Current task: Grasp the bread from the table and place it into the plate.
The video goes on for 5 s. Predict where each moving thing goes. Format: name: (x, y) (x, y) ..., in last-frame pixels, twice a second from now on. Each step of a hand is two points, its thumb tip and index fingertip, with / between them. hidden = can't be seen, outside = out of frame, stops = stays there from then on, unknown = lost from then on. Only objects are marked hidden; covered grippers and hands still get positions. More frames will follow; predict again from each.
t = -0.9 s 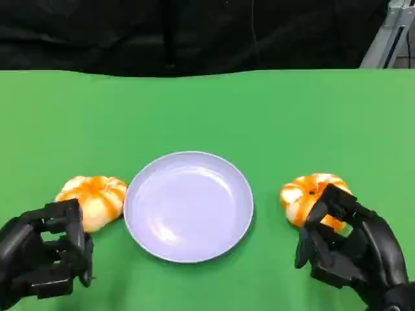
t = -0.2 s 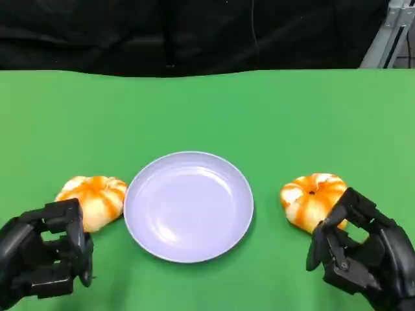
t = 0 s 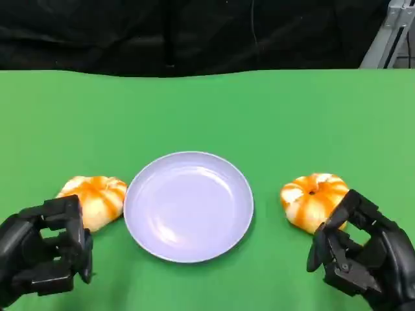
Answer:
orange striped bread roll: (91, 203) (91, 203) (91, 203) (91, 203) (92, 202) (93, 200) (83, 188) (105, 168) (157, 185) (174, 201) (185, 214)
left robot hand: (73, 240)/(82, 250) (119, 251)/(130, 201) (91, 224)/(106, 152) (87, 234)/(106, 177) (88, 234)/(106, 185) (92, 221)/(107, 183) (83, 210)/(92, 175) (103, 194)/(113, 157) (157, 211)/(167, 172) (169, 228)/(188, 182) (179, 238)/(201, 180)

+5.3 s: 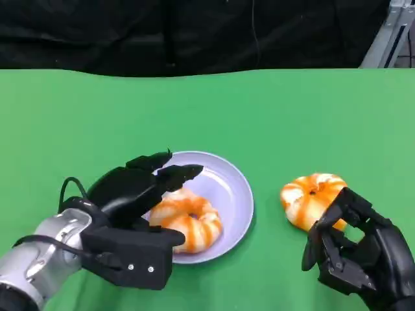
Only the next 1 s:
left robot hand: (184, 238)/(203, 168) (154, 207)/(180, 198) (98, 240)/(106, 250)

